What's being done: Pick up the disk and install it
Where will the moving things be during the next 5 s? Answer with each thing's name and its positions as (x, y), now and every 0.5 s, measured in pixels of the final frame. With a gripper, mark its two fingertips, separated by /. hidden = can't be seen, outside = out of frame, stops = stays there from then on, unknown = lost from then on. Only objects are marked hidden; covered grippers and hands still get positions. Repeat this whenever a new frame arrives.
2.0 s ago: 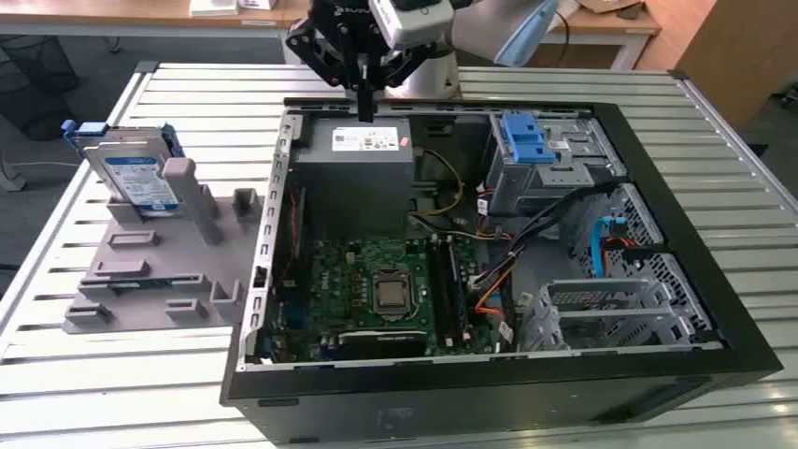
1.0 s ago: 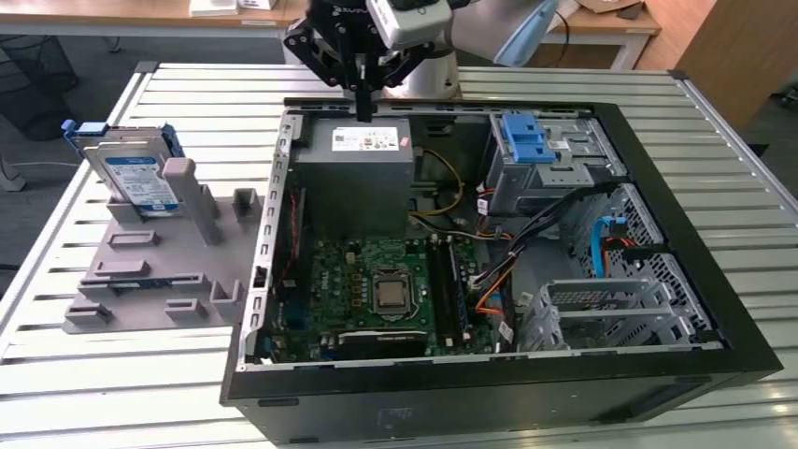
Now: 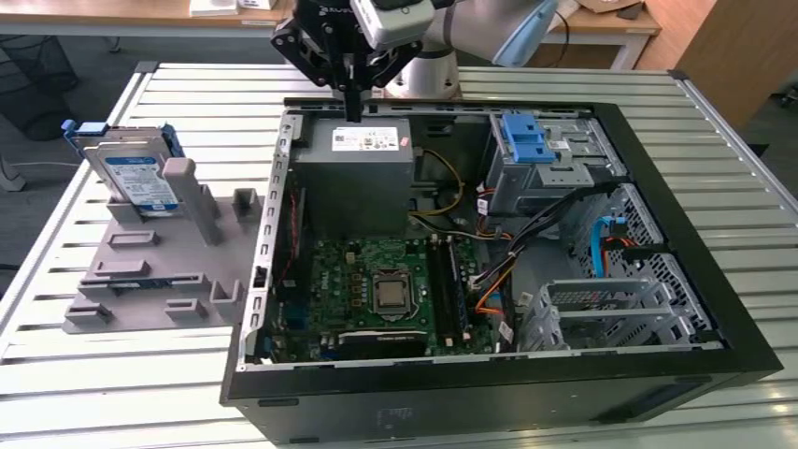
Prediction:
gripper: (356, 119)/(355, 119) (354, 119)/(354, 119) (353, 119)/(352, 119) (351, 119)/(350, 119) (349, 119)/(348, 119) (344, 119)/(343, 119) (343, 119)/(342, 119) stops

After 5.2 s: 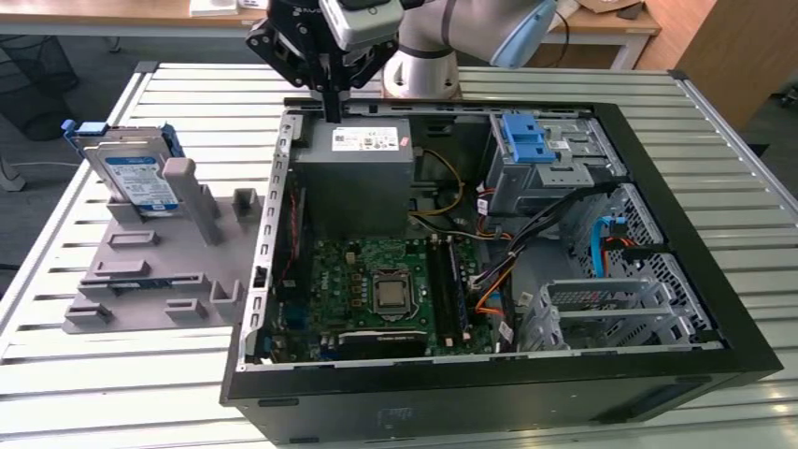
gripper: (336, 119)/(335, 119) (333, 120)/(333, 120) (330, 120)/(329, 120) (325, 119)/(324, 119) (323, 119)/(322, 119) (323, 119)/(322, 119) (321, 119)/(320, 119) (318, 119)/(318, 119) (315, 119)/(314, 119) stops

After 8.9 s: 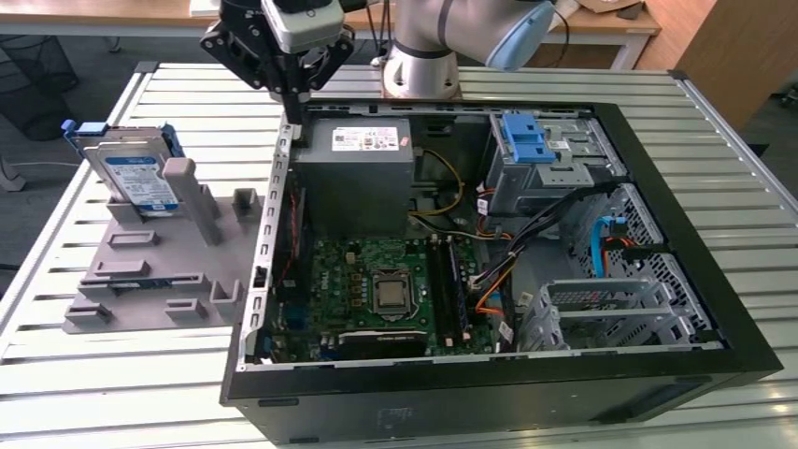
gripper: (299, 121)/(298, 121) (298, 121)/(297, 121) (296, 122)/(296, 122) (295, 122)/(295, 122) (294, 123)/(293, 123) (293, 123)/(292, 123) (291, 123)/(290, 123) (289, 124)/(289, 124) (288, 124)/(287, 124) (285, 125)/(284, 125) (280, 124)/(279, 124)

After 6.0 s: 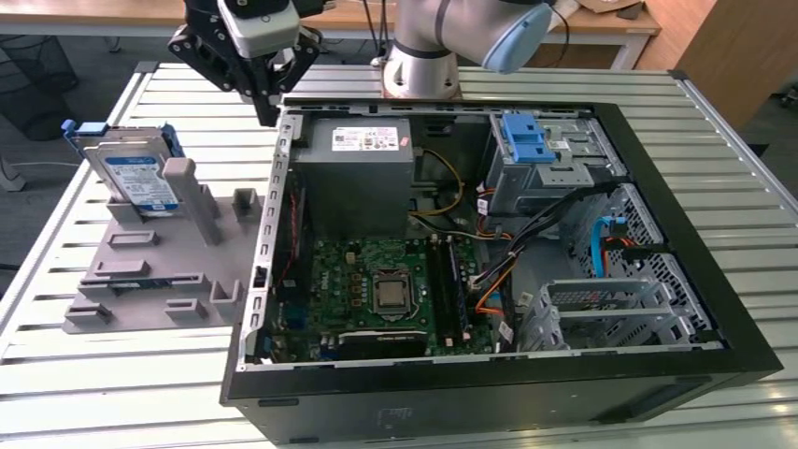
gripper: (271, 123)/(271, 123) (269, 123)/(268, 123) (268, 123)/(268, 123) (267, 123)/(267, 123) (258, 123)/(258, 123) (250, 121)/(250, 121) (246, 116)/(245, 116) (239, 116)/(239, 116) stops

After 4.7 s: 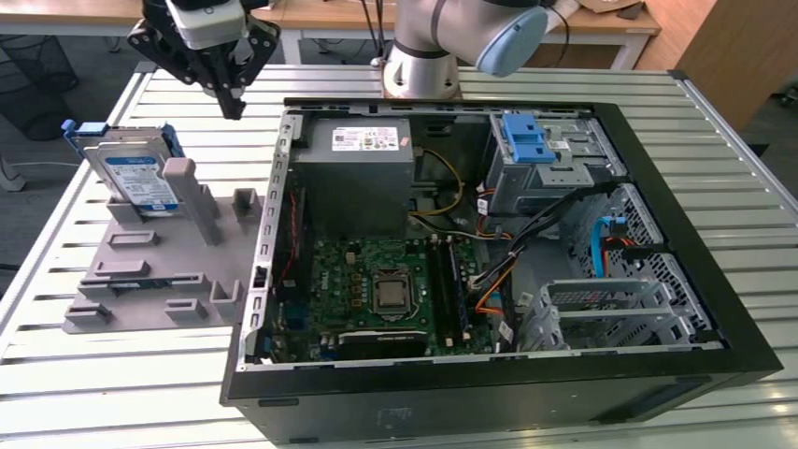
gripper: (237, 117)/(236, 117) (234, 116)/(234, 116) (230, 116)/(229, 116) (226, 116)/(225, 116) (222, 116)/(222, 116) (219, 116)/(219, 116) (216, 116)/(216, 116) (213, 116)/(212, 116) (209, 116)/(208, 116) (206, 116)/(205, 116) (201, 116)/(201, 116)

